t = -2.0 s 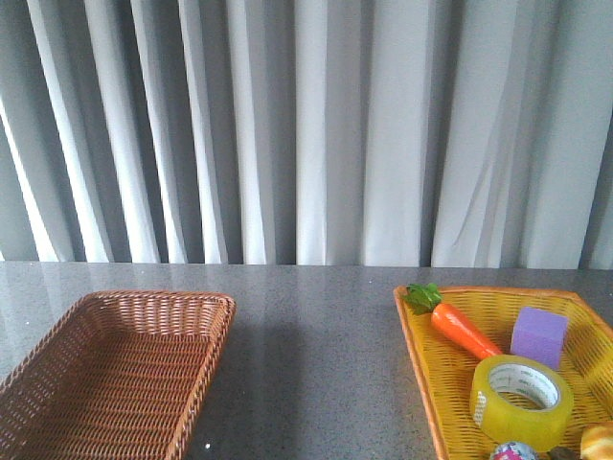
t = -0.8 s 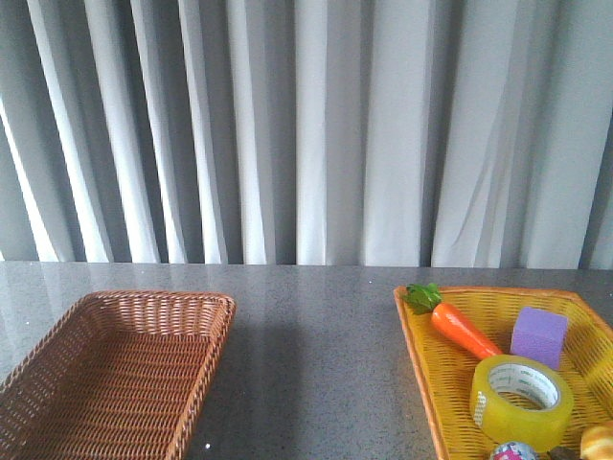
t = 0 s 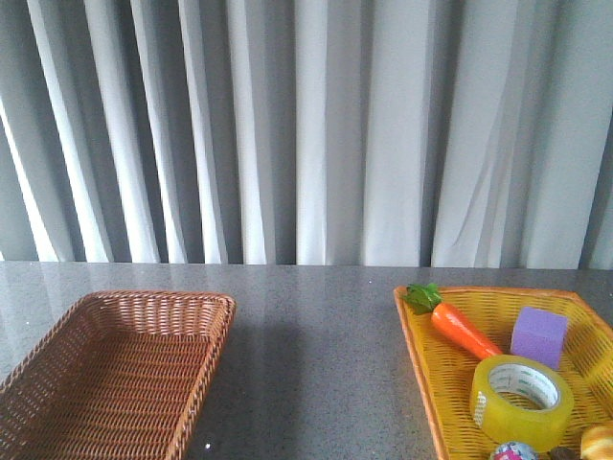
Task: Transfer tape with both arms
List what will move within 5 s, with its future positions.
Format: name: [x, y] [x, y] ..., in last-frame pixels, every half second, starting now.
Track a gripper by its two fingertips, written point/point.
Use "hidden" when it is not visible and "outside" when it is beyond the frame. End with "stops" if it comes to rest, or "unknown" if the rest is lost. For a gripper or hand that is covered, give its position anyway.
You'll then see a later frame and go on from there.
yellow tape roll: [522, 402] [522, 402] [522, 402] [522, 402] [522, 402] [522, 402] [522, 401] [521, 375] [461, 354] [356, 401] [319, 418]
robot's left gripper: outside outside outside outside outside/[42, 353] outside/[47, 382] outside/[47, 384] outside/[47, 385] outside/[47, 390] outside/[47, 402] outside/[46, 404]
robot's right gripper: outside outside outside outside [601, 303]/outside [536, 374]/[587, 375] [538, 401]/[579, 402] [553, 389]/[570, 389] [442, 265]/[456, 261] [340, 376]/[353, 369] [337, 411]/[355, 401]

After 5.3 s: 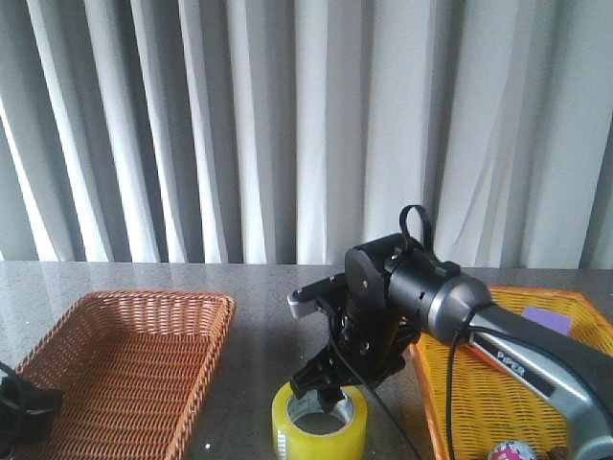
yellow tape roll: [319, 420] [319, 420] [319, 420] [319, 420] [319, 420] [319, 420] [319, 420] [320, 414] [281, 361] [189, 261] [127, 322]
robot's left gripper: outside/[44, 408] [0, 405]/[49, 407] [17, 364]/[64, 365] [114, 179]/[155, 191] [267, 298]/[300, 314] [285, 375]/[319, 388] [270, 399]/[304, 412] [283, 413]/[298, 418] [289, 349]/[303, 354] [152, 251]/[168, 252] [80, 308]/[96, 306]
robot's right gripper: [330, 399]/[364, 383] [444, 172]/[497, 160] outside outside stops

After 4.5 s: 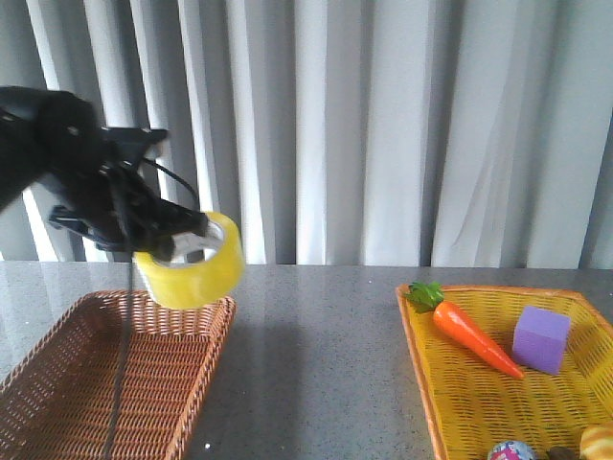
yellow tape roll: [189, 261] [126, 322] [109, 366] [112, 384] [113, 388] stops
robot's left gripper: [152, 251]/[167, 252] [80, 309]/[96, 307] [70, 362]/[85, 361] [78, 382]/[93, 382] [75, 387]/[99, 387] [95, 302]/[135, 296] outside outside outside outside outside

